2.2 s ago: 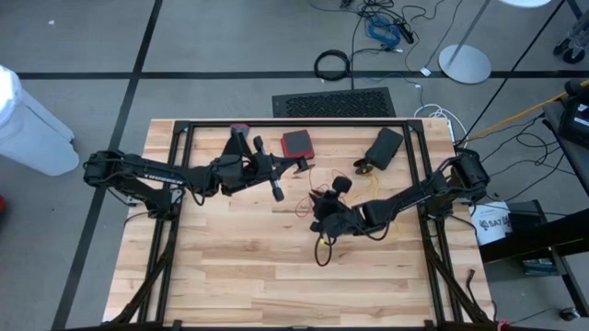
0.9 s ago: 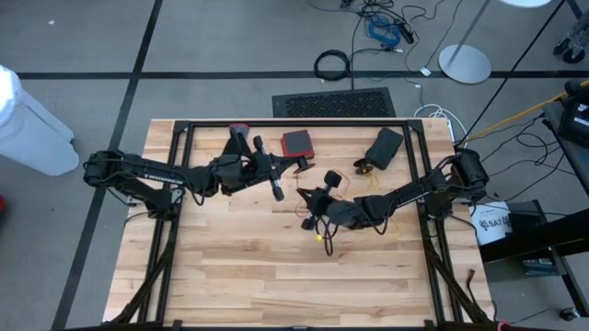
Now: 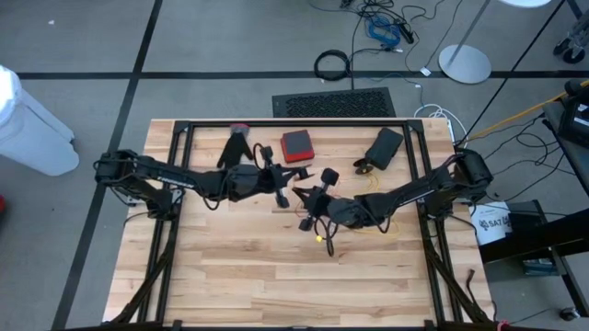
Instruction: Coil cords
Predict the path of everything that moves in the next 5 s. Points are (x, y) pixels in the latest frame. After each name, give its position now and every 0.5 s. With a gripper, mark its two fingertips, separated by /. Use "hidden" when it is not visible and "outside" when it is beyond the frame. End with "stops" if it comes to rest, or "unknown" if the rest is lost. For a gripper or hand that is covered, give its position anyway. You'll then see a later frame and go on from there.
robot's right gripper: (294, 188)/(294, 188) (314, 185)/(314, 185) (320, 182)/(320, 181) (318, 181)/(319, 179) (314, 185)/(317, 179) (308, 186)/(311, 180) (308, 182)/(310, 177) (305, 181)/(306, 179) (299, 183)/(299, 183) (302, 187)/(304, 183) (303, 188)/(303, 187)

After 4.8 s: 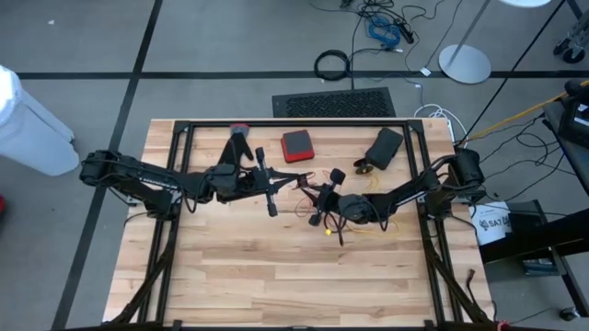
robot's right gripper: (302, 188)/(304, 186) (303, 189)/(303, 188) (303, 190)/(303, 190) (292, 186)/(292, 186) (290, 190)/(290, 190) (296, 190)/(296, 190) (310, 187)/(310, 187) (313, 184)/(313, 184) (312, 184)/(313, 182) (314, 187)/(316, 183) (313, 190)/(315, 186)

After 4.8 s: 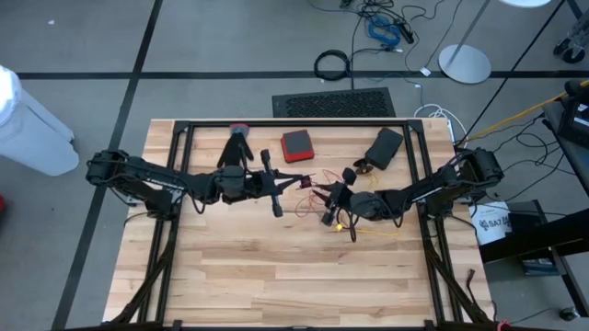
black spool for red wire: (306, 183) (306, 183) (305, 180) (305, 177) (303, 172) (301, 167) stops
robot's left gripper: (302, 177)/(302, 177) (302, 176)/(302, 176) (302, 174)/(302, 174) (301, 168)/(301, 168) (301, 168)/(301, 168) (298, 159)/(298, 159) stops
robot's right gripper: (313, 190)/(315, 186) (314, 186)/(315, 183) (310, 184)/(310, 184) (293, 186)/(293, 186) (290, 183)/(290, 183) (292, 190)/(294, 187) (291, 204)/(293, 198) (300, 196)/(302, 191) (302, 193)/(305, 188) (300, 191)/(303, 185) (299, 189)/(301, 185)

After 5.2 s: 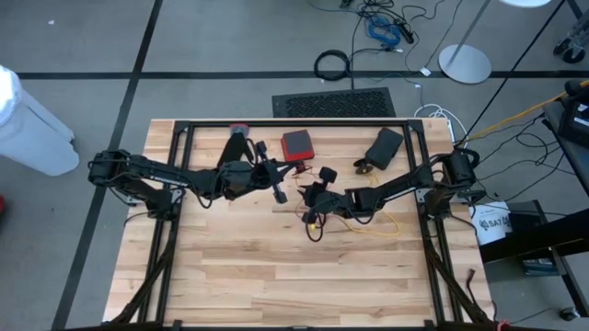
black spool for red wire: (300, 166) (300, 167) (301, 170) (303, 176) (302, 177) (303, 180) (304, 188) (304, 194) (308, 196) (307, 202) (306, 208)
robot's left gripper: (297, 162)/(297, 162) (297, 162)/(297, 162) (299, 165)/(299, 165) (302, 171)/(302, 171) (300, 170)/(300, 170) (302, 175)/(302, 175) (302, 182)/(302, 182) (302, 190)/(302, 190) (306, 188)/(306, 188) (307, 194)/(307, 194) (306, 205)/(306, 205)
robot's right gripper: (299, 189)/(300, 187) (299, 190)/(299, 189) (295, 187)/(295, 187) (294, 185)/(294, 185) (296, 188)/(296, 188) (297, 188)/(297, 188) (304, 189)/(304, 189) (312, 186)/(312, 186) (314, 188)/(314, 188) (318, 190)/(318, 190) (319, 190)/(319, 190)

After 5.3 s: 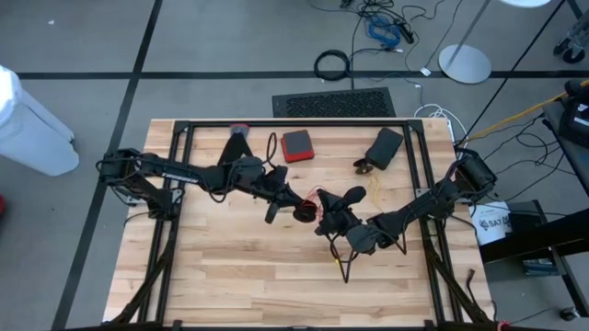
black spool for red wire: (306, 211) (303, 200) (303, 187) (297, 181) (290, 170) (281, 153) (283, 148) (282, 151) (279, 156) (280, 162) (286, 171)
robot's left gripper: (305, 204)/(305, 204) (302, 193)/(302, 193) (301, 179)/(301, 179) (296, 174)/(296, 174) (289, 162)/(289, 162) (276, 144)/(276, 144) (282, 142)/(282, 142) (282, 146)/(282, 146) (279, 148)/(279, 148) (281, 158)/(281, 158) (286, 166)/(286, 166)
robot's right gripper: (320, 189)/(320, 189) (330, 182)/(330, 182) (334, 180)/(334, 180) (326, 179)/(326, 179) (313, 171)/(313, 171) (303, 164)/(303, 164) (278, 168)/(278, 168) (271, 169)/(271, 169) (276, 169)/(276, 169) (291, 161)/(291, 161) (296, 166)/(296, 166)

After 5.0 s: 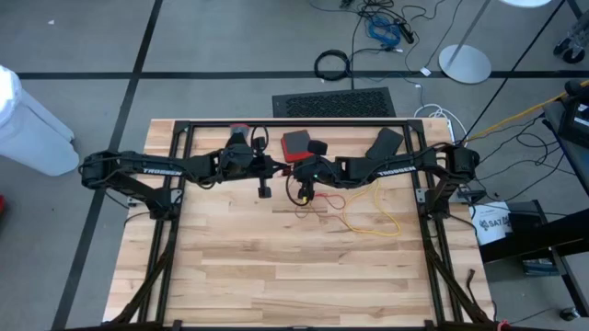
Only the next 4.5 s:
black spool for red wire: (286, 171) (289, 163) (294, 151) (294, 146) (291, 140) (294, 145) (291, 141) (285, 142) (280, 145) (275, 148)
robot's left gripper: (286, 166)/(286, 166) (288, 159)/(288, 159) (290, 145)/(290, 145) (290, 141)/(290, 141) (286, 134)/(286, 134) (293, 141)/(293, 141) (290, 137)/(290, 137) (276, 138)/(276, 138) (271, 141)/(271, 141) (273, 144)/(273, 144)
robot's right gripper: (296, 166)/(296, 166) (299, 170)/(300, 167) (300, 171)/(301, 169) (296, 168)/(297, 165) (291, 168)/(291, 168) (286, 164)/(286, 164) (289, 174)/(290, 172) (294, 187)/(296, 180) (301, 175)/(304, 169) (297, 168)/(299, 162)

